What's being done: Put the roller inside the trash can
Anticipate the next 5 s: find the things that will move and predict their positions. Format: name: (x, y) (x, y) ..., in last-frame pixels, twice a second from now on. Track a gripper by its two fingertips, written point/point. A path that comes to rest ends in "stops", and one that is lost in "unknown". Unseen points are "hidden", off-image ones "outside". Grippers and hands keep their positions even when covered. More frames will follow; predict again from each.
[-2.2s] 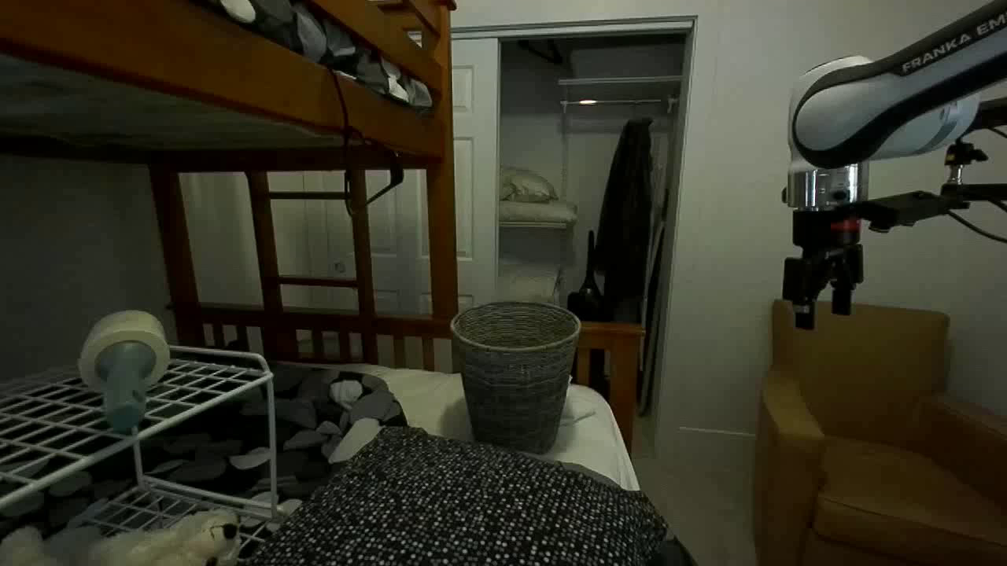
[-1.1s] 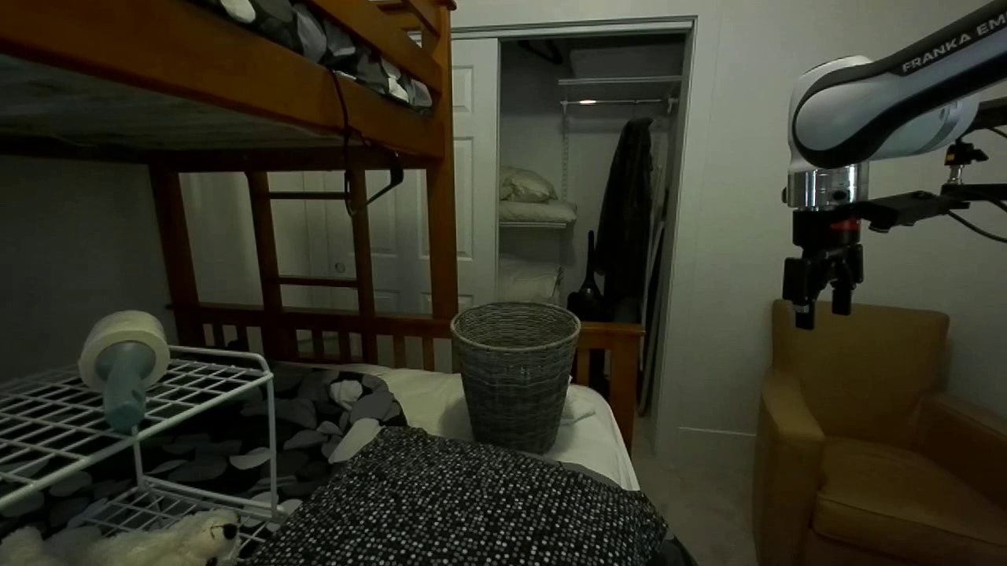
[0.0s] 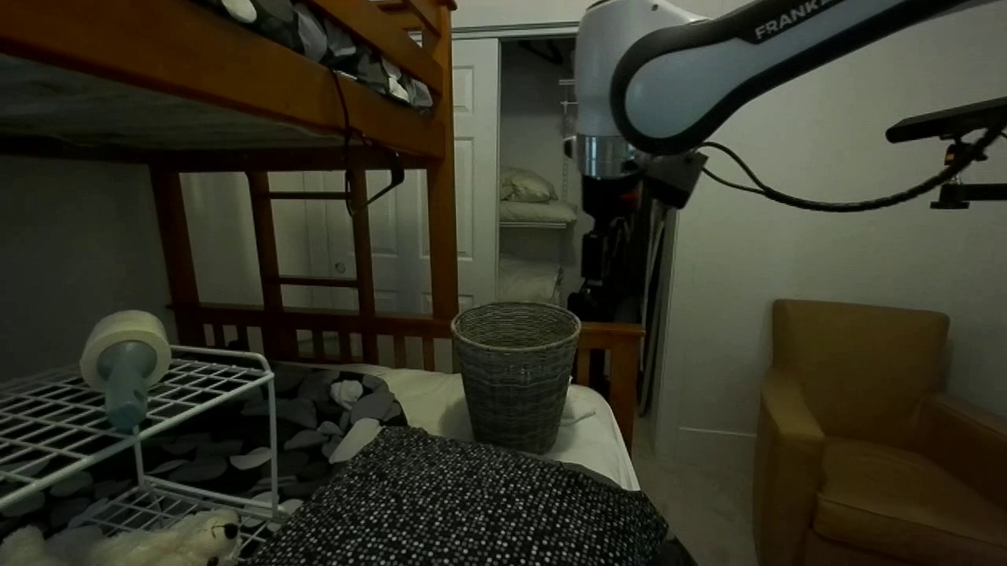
gripper: (613, 264)/(596, 295) (549, 249)/(530, 280) (526, 245)/(506, 279) (460, 227)/(421, 273) (405, 223)/(357, 278) (399, 217)/(336, 256) (345, 220)/(260, 243) (345, 220)/(260, 242) (333, 233)/(234, 242) (310, 278)/(186, 260) (284, 330)/(155, 309)

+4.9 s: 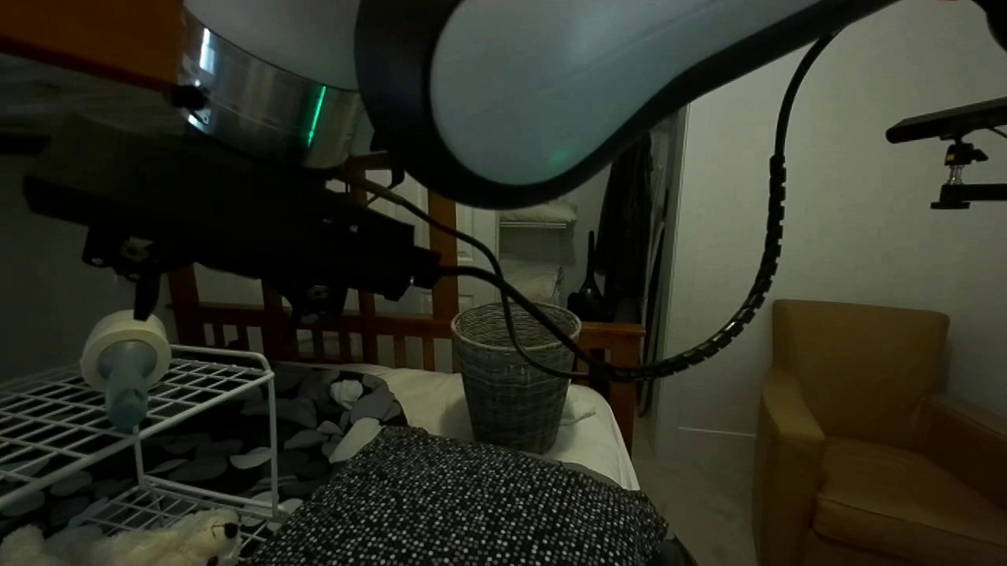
white lint roller with blue handle: (126, 365) (126, 365) (126, 365) (126, 365) (126, 365) (126, 365) (140, 353) (176, 324) (212, 295) (328, 274) hidden
gripper: (284, 330)/(154, 309) (190, 324)/(23, 283) (155, 394)/outside (278, 388)/(129, 399) (261, 342)/(128, 356) (213, 366)/(71, 378) (147, 389)/(72, 396) (125, 407)/(78, 412) (204, 285)/(168, 285) (324, 242)/(300, 243) (464, 303)/(444, 304)

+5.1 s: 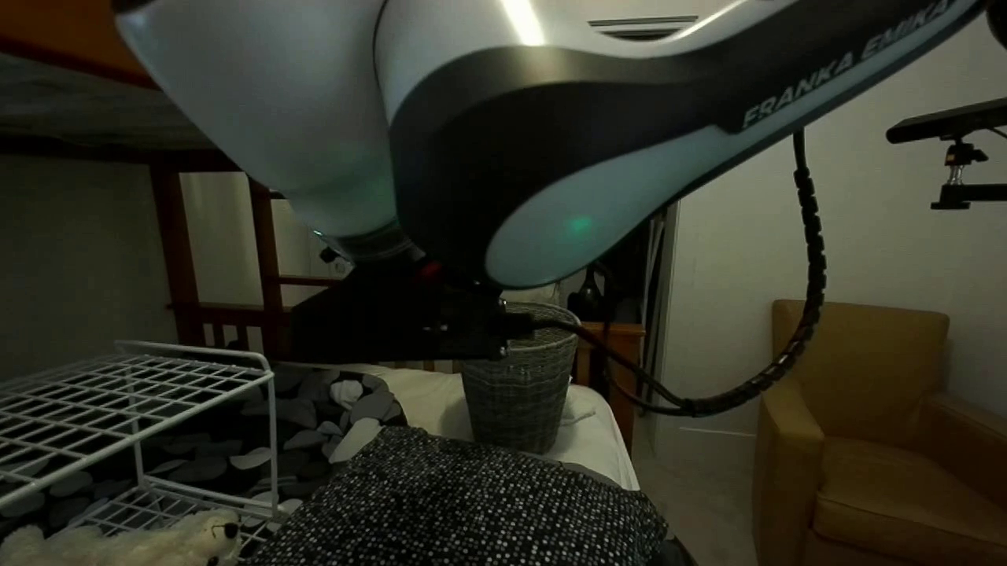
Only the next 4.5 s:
white lint roller with blue handle: hidden hidden (552, 300) (552, 295) (549, 308) (539, 325) hidden hidden hidden hidden
gripper: (472, 307)/(452, 307) (483, 310)/(463, 310) (538, 295)/(520, 294) (575, 285)/(561, 281) (590, 300)/(578, 294) (567, 318)/(556, 310) (552, 330)/(531, 311) (554, 309)/(515, 276) (468, 290)/(410, 251) (455, 285)/(392, 246)

